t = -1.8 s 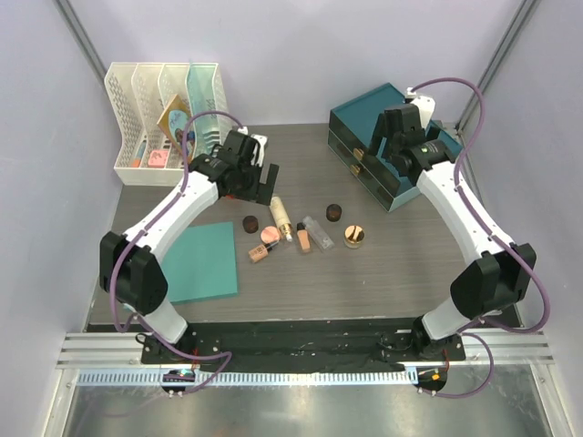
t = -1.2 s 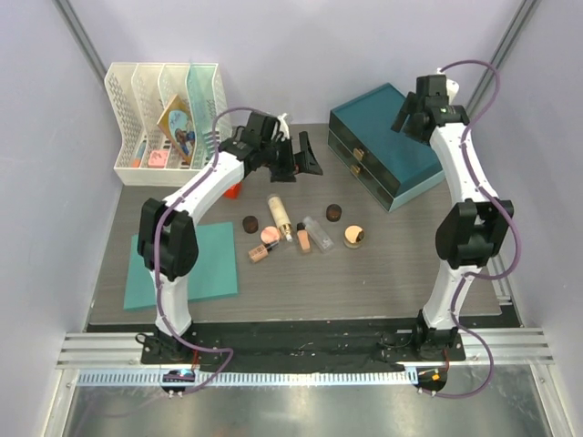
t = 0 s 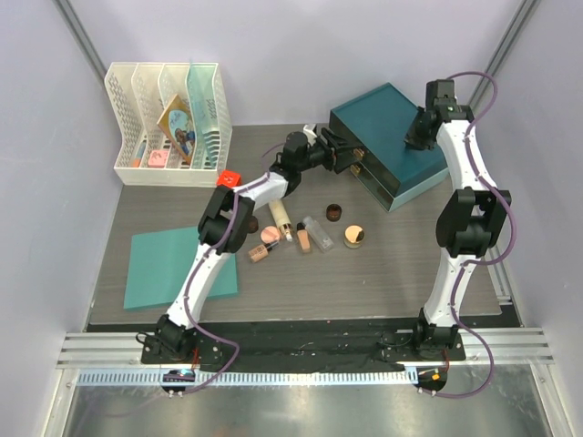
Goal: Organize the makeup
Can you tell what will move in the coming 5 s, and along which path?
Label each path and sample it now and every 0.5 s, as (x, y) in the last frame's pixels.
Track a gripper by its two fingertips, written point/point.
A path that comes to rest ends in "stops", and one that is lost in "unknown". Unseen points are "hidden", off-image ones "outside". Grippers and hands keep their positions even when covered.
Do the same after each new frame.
upper transparent drawer: (381, 148) (381, 148) (381, 148) (381, 148) (374, 152) (364, 158) (354, 163) (349, 167) stops
left gripper: (356, 162)/(362, 147) (356, 164)/(362, 150) (356, 163)/(362, 151) (357, 158)/(361, 152) (350, 161)/(354, 156) (339, 167)/(342, 162) (329, 173)/(332, 167) (319, 182)/(328, 171) (284, 197)/(309, 184) (266, 205)/(294, 196) (270, 208)/(293, 201)

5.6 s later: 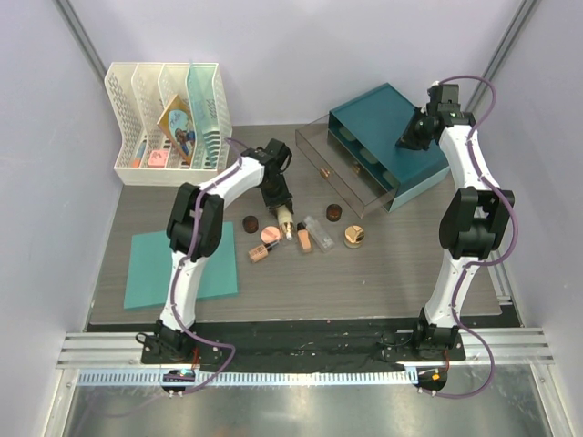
cream tube with gold cap: (283, 216) (300, 187) (317, 158) (348, 161) (365, 166) (370, 166) (374, 165) stops
left gripper: (276, 212)/(291, 208) (291, 185)/(307, 177) (306, 159)/(322, 146) (335, 163)/(350, 150) (340, 168)/(357, 155) (324, 166)/(343, 154) (307, 165)/(330, 153) (252, 221)/(282, 224) (244, 241)/(272, 253) (252, 246)/(268, 256) (259, 239)/(276, 248)

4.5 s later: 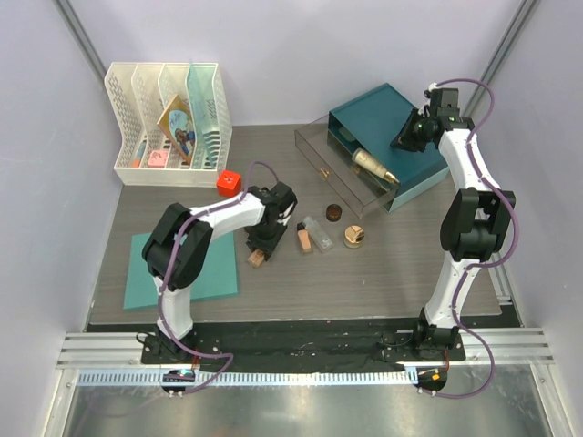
foundation bottle with clear cap: (260, 254) (271, 239) (315, 175) (348, 169) (368, 185) (377, 193) stops
foundation bottle with black cap: (303, 238) (303, 238) (303, 238) (303, 238) (303, 238) (303, 238) (303, 238) (303, 238) (303, 238) (298, 236) (299, 206)
left gripper: (253, 247)/(268, 256) (263, 233)/(280, 241) (306, 173)/(323, 176) (338, 169)/(356, 167) (350, 171)/(371, 164) (334, 174)/(358, 171) (292, 221)/(319, 224) (283, 241)/(311, 244) (290, 244)/(315, 245) (288, 242)/(307, 243) (292, 215)/(309, 216)

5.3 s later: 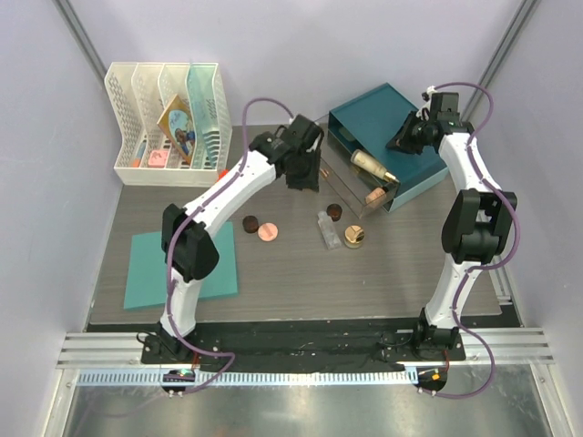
foundation bottle with black cap: (303, 178) (326, 154) (337, 157) (335, 169) stops
clear plastic bottle: (328, 230) (328, 230) (328, 230) (328, 230) (328, 230) (328, 230) (328, 230) (326, 230) (314, 233) (304, 205) (321, 150)
left gripper: (297, 188)/(315, 190) (322, 171)/(339, 167) (332, 161)/(354, 150) (321, 168)/(346, 155) (306, 204)/(325, 197) (311, 233)/(332, 229) (316, 239)/(339, 235) (318, 241)/(340, 237) (307, 244)/(326, 242) (296, 218)/(316, 216) (313, 167)/(333, 161)

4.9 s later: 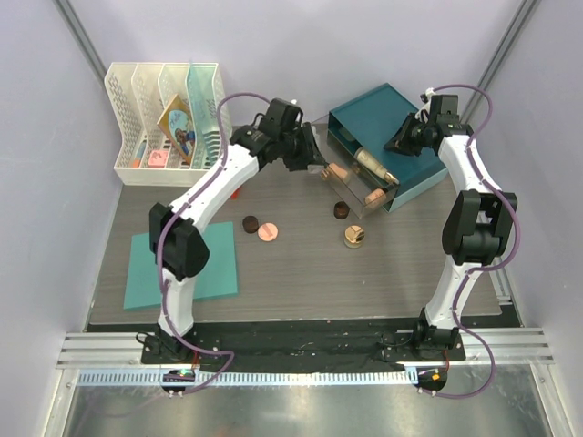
upper transparent drawer: (349, 167) (349, 167) (349, 167) (349, 167) (351, 166) (356, 163) (377, 150) stops
foundation bottle with clear cap: (378, 194) (378, 194) (378, 194) (378, 194) (379, 194) (381, 192) (397, 184) hidden hidden hidden hidden
foundation bottle with black cap: (334, 170) (334, 170) (334, 170) (334, 170) (335, 170) (340, 167) (360, 157) hidden hidden hidden hidden
clear plastic bottle: (312, 153) (342, 146) (345, 151) (346, 150) (346, 150) (345, 149) hidden hidden hidden hidden hidden
left gripper: (304, 169)/(324, 164) (330, 160)/(349, 150) (325, 155)/(343, 137) (313, 172)/(321, 167) (316, 188)/(322, 186) (337, 186)/(343, 183) (359, 178)/(364, 174) (360, 181)/(365, 175) (345, 190)/(357, 173) (347, 184)/(357, 168) (347, 180)/(359, 165)

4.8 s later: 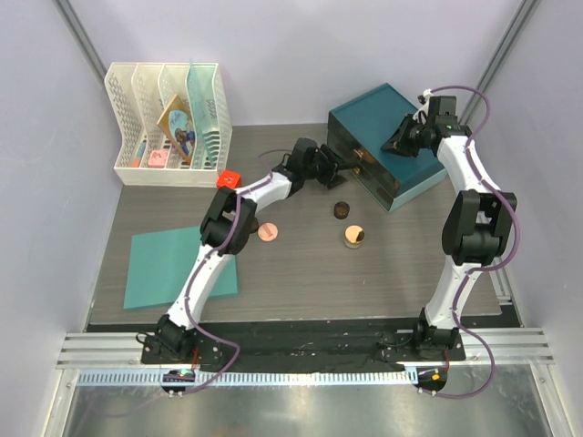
lower transparent drawer: (378, 160) (378, 160) (378, 160) (378, 160) (378, 160) (376, 162) (363, 170) (343, 180) stops
small dark brown jar: (341, 210) (341, 210) (341, 210) (341, 210) (341, 210) (341, 210) (341, 210) (328, 218) stops
left gripper: (347, 180)/(359, 165) (347, 180)/(360, 165) (347, 183)/(361, 166) (346, 181)/(360, 166) (346, 182)/(360, 166) (349, 177)/(356, 168) (335, 184)/(342, 177) (312, 195)/(319, 188) (289, 188)/(306, 181) (253, 198)/(285, 191) (231, 223)/(268, 216)

